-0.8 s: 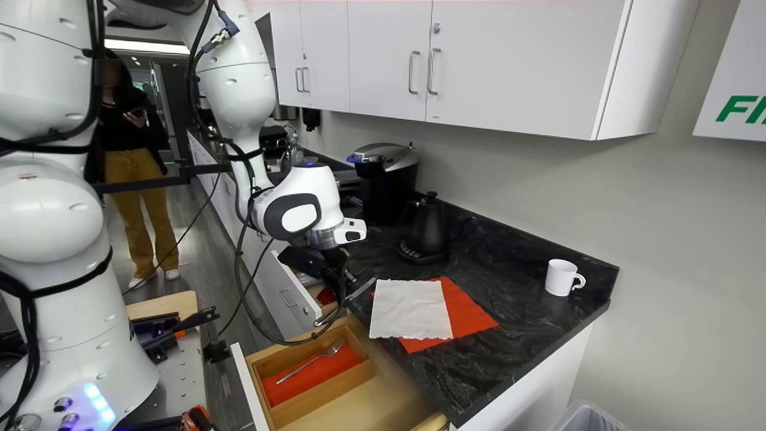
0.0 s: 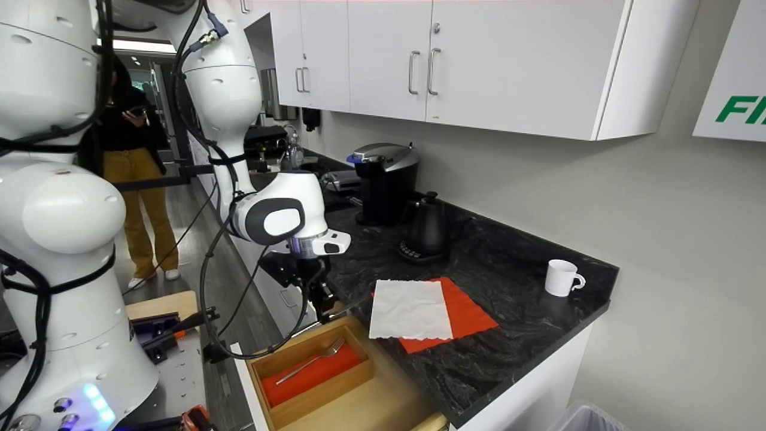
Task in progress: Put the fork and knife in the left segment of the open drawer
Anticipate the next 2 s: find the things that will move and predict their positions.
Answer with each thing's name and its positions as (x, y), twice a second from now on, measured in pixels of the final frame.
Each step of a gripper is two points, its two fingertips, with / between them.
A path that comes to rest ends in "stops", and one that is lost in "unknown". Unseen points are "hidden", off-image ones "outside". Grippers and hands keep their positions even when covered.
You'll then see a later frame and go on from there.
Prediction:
silver knife: (324, 320) (312, 326) (314, 342) (318, 359) (321, 374)
gripper: (326, 320)/(324, 318) (315, 325)/(313, 323) (305, 322)/(303, 319) (301, 322)/(295, 314) (303, 317)/(290, 302)

